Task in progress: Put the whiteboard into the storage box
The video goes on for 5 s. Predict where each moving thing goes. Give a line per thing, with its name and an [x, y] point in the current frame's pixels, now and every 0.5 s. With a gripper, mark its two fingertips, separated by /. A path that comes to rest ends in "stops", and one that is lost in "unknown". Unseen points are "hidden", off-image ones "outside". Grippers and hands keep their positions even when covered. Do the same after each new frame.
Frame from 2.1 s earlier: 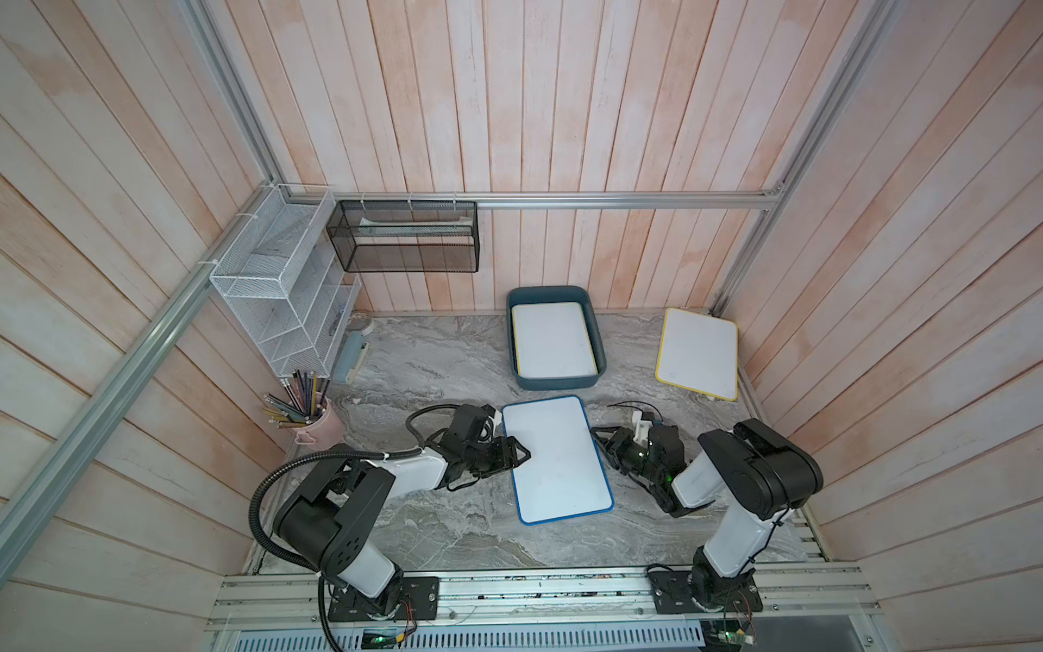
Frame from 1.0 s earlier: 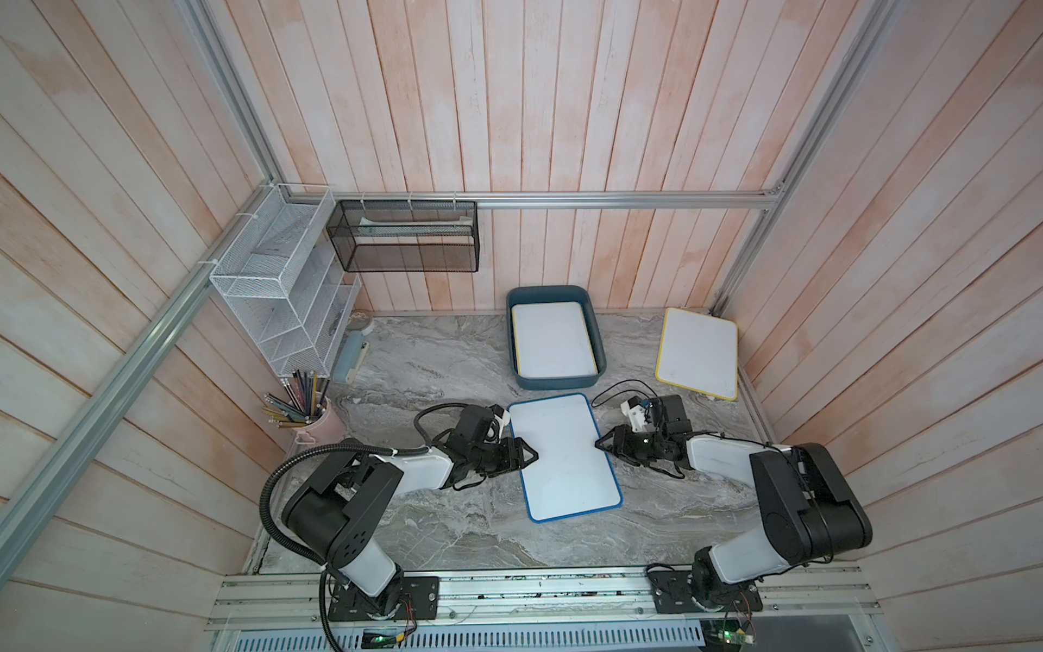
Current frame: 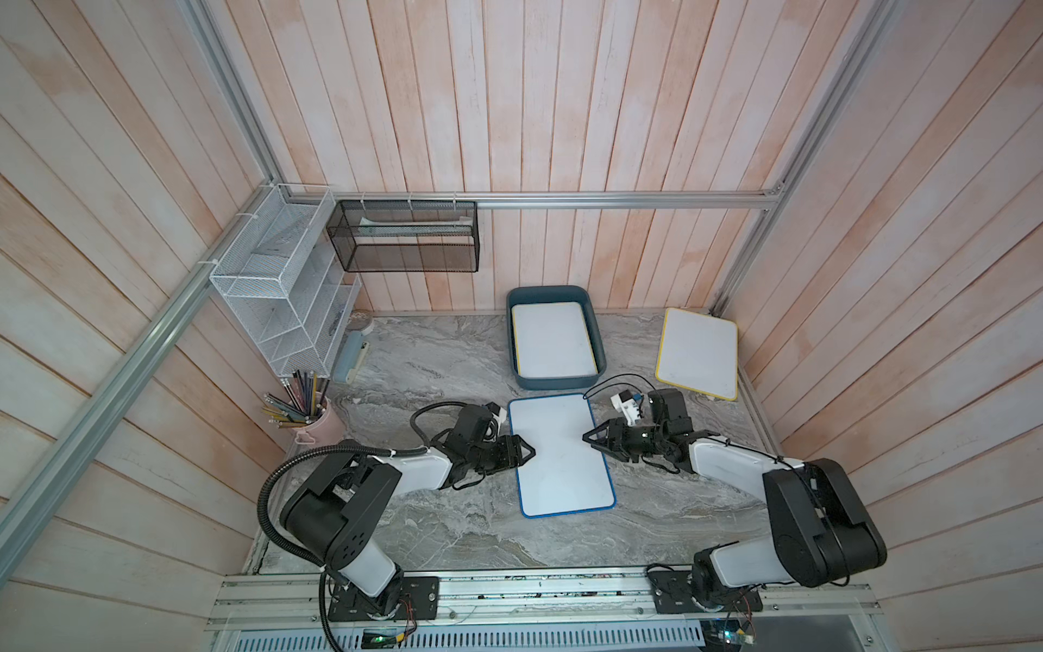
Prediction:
robot's left gripper: [514, 460]/[534, 454] [511, 464]/[533, 458] [509, 458]/[533, 452] [517, 458]/[540, 454] [516, 460]/[539, 455] [515, 461]/[543, 457] [512, 459]/[539, 454] [519, 467]/[544, 464] [523, 470]/[548, 465] [516, 483]/[542, 474] [510, 495]/[537, 484]
robot's right gripper: [584, 437]/[591, 444] [596, 457]/[608, 463] [587, 454]/[597, 460] [568, 437]/[575, 444] [601, 442]/[613, 449] [589, 443]/[603, 451] [577, 431]/[587, 441] [589, 426]/[599, 436] [597, 439]/[610, 447] [581, 435]/[592, 441] [570, 438]/[581, 444]

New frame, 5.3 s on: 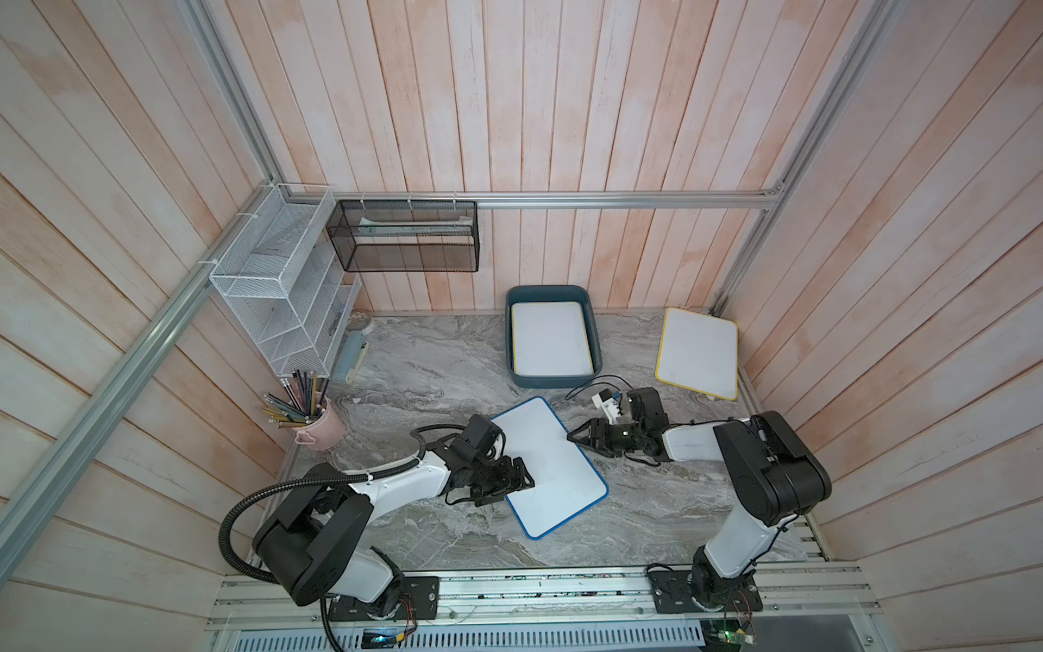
blue-framed whiteboard: [544, 466] [533, 463] [526, 460] [524, 457] [522, 454] [513, 454] [502, 456] [497, 456] stops
robot's left gripper: [506, 495]/[534, 484] [488, 482]/[516, 468] [481, 472]/[510, 459] [480, 468]/[508, 454] [480, 464]/[508, 449] [481, 446]/[507, 431] [533, 412]/[551, 404] [479, 418]/[502, 404] [444, 444]/[467, 429] [455, 448]/[475, 432] [465, 410]/[482, 394]
robot's right gripper: [567, 439]/[577, 445] [560, 443]/[569, 450] [558, 444]/[565, 453] [557, 443]/[564, 452] [557, 441]/[563, 450] [558, 439]/[564, 448] [546, 461]/[551, 470] [544, 457]/[551, 466] [541, 455]/[550, 463] [534, 450]/[541, 459] [534, 446]/[541, 455]

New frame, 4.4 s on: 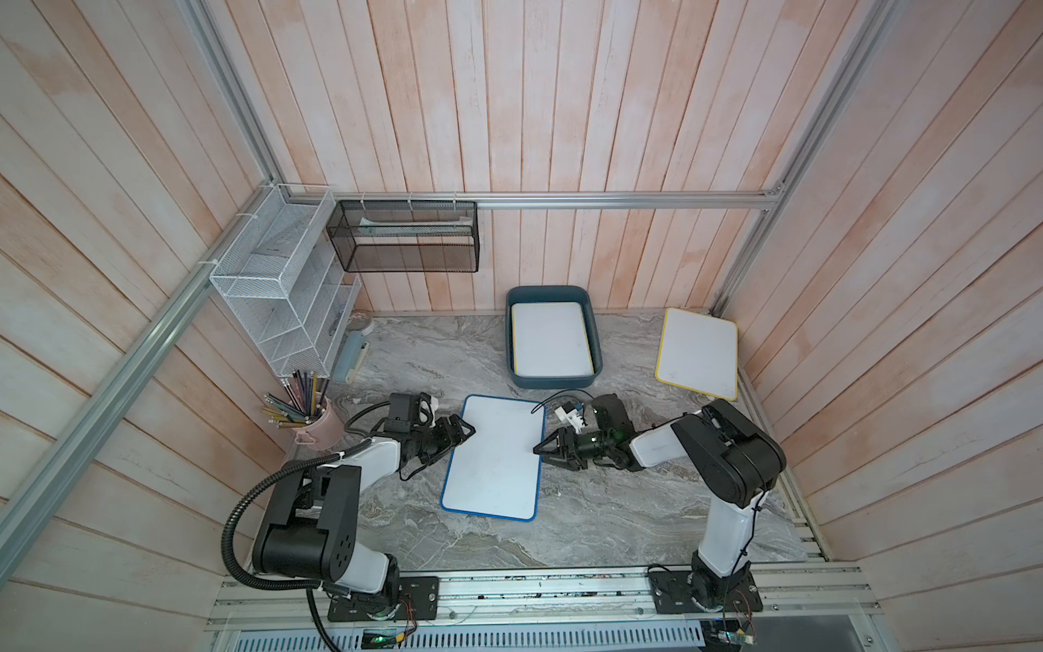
blue-framed whiteboard: [495, 456] [492, 452] [488, 447] [487, 447] [490, 451] [495, 454] [497, 450] [500, 436] [503, 424] [503, 417] [505, 413]
robot's left gripper: [455, 447]/[476, 432] [460, 419]/[478, 402] [484, 433]/[499, 416] [429, 449]/[455, 433] [445, 466]/[470, 450] [457, 481]/[478, 459] [461, 474]/[480, 451] [465, 456]/[480, 435] [465, 432]/[478, 414] [474, 399]/[484, 386] [480, 395]/[489, 383]
robot's right gripper: [534, 451]/[542, 460] [534, 446]/[541, 455] [526, 452]/[533, 460] [525, 450]/[533, 457] [527, 445]/[535, 452] [529, 438]/[537, 444] [530, 431]/[537, 438] [534, 423]/[541, 431] [535, 421]/[541, 430] [525, 438]/[531, 447] [524, 443]/[529, 453]

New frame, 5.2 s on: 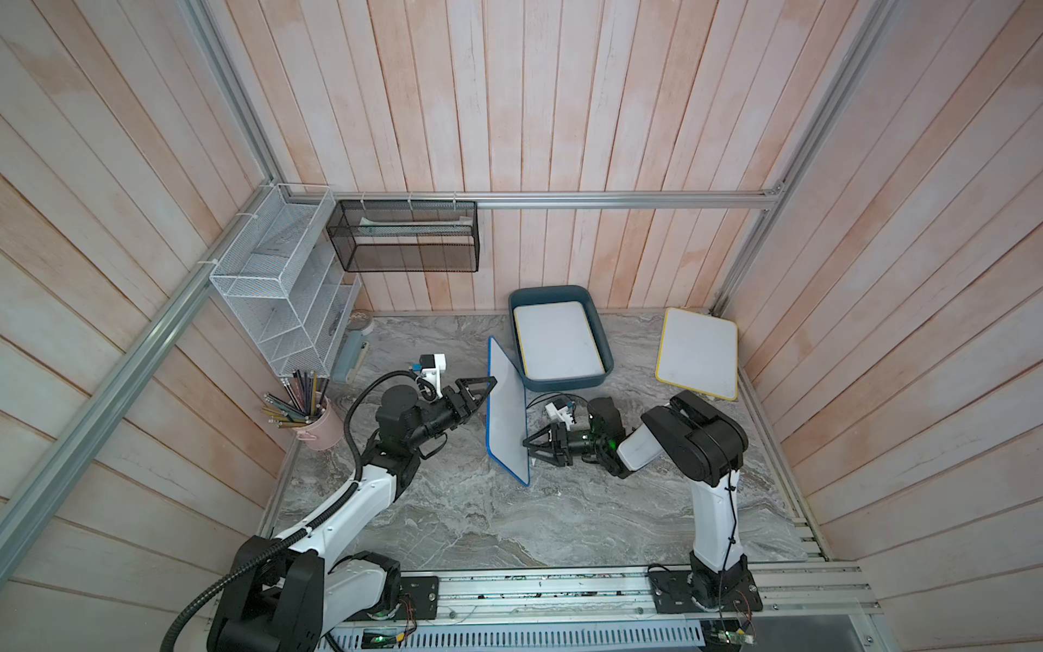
blue-framed whiteboard: [508, 412] [512, 412] [514, 411] [513, 411] [511, 411] [500, 414] [484, 417] [473, 403] [477, 376] [482, 356] [504, 350]
robot's left gripper: [487, 393]/[496, 382] [498, 390]/[506, 380] [504, 389]/[512, 380] [510, 413]/[520, 399] [507, 412]/[518, 400] [488, 406]/[493, 404] [462, 418]/[463, 417] [447, 400]/[448, 399] [448, 380]/[448, 380] [452, 364]/[453, 363] [477, 359]/[477, 359]
robot's right gripper: [523, 444]/[528, 454] [522, 445]/[526, 455] [521, 445]/[525, 455] [519, 448]/[523, 458] [520, 449]/[524, 458] [520, 447]/[525, 457] [518, 448]/[523, 457] [515, 440]/[522, 448] [532, 413]/[537, 420] [549, 381]/[553, 387] [555, 370]/[559, 376]

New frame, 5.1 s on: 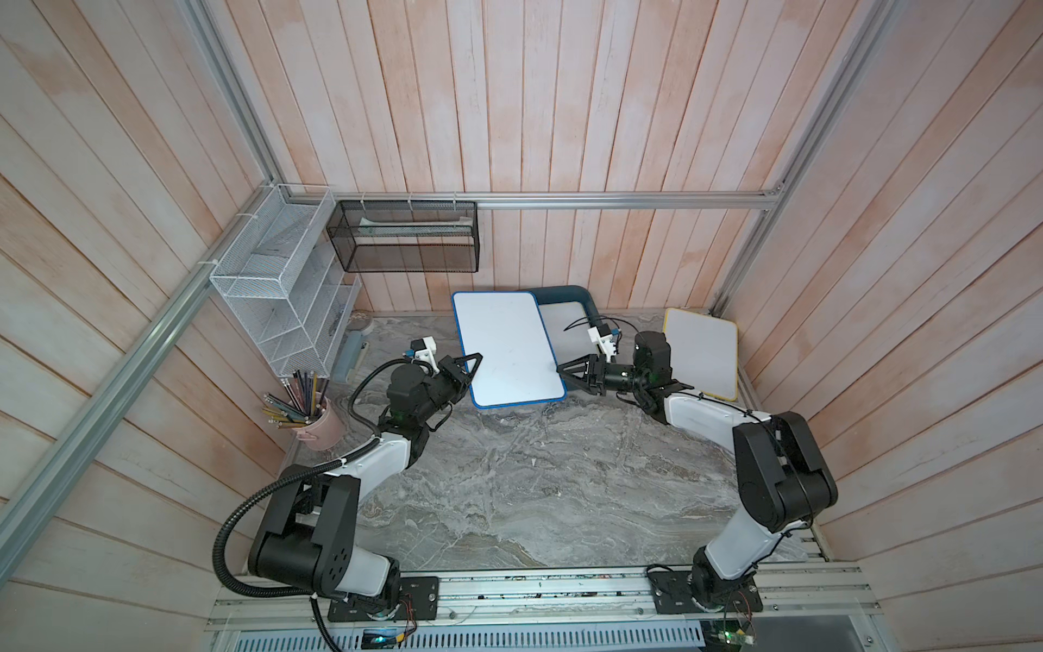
blue-framed whiteboard: [508, 349] [516, 337] [529, 333] [543, 330] [557, 328] [578, 333] [566, 333] [552, 333] [541, 334] stops
robot's left gripper: [480, 356]/[480, 355] [486, 345]/[486, 344] [497, 340]/[497, 339] [502, 339]/[502, 335] [490, 347]/[491, 336] [488, 362]/[491, 349] [489, 378]/[493, 365] stops
robot's right gripper: [557, 369]/[560, 374] [577, 371]/[579, 377] [569, 364]/[569, 369] [572, 359]/[572, 361] [595, 357]/[595, 358] [610, 354]/[610, 355] [595, 352]/[596, 353] [581, 350]/[581, 351] [569, 355]/[570, 356] [573, 360]/[583, 366] [594, 354]/[604, 359]

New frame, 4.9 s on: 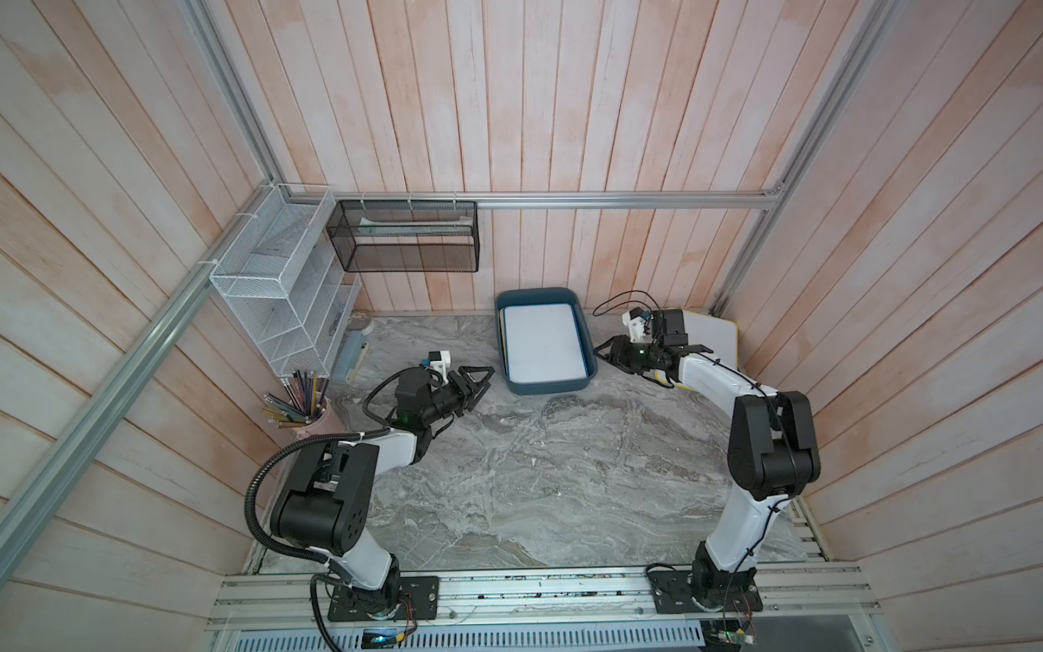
yellow-framed whiteboard: [697, 354] [697, 354] [697, 354] [697, 354] [696, 354] [692, 359] [665, 383] [621, 416] [588, 470] [582, 479] [582, 479]
robot's left gripper: [489, 382]/[493, 369] [489, 383]/[493, 371] [488, 386]/[494, 374] [487, 386]/[493, 375] [487, 387]/[493, 376] [487, 388]/[493, 376] [487, 390]/[493, 379] [490, 391]/[496, 380] [488, 398]/[494, 387] [486, 408]/[496, 399] [495, 428]/[508, 422]
robot's right gripper: [593, 351]/[603, 357] [634, 357]/[645, 363] [652, 368]/[666, 374] [651, 373]/[664, 378] [651, 371]/[665, 376] [646, 377]/[660, 382] [605, 404]/[618, 408] [558, 444]/[571, 446] [512, 503]/[525, 504] [550, 479]/[563, 483] [609, 468]/[621, 476]

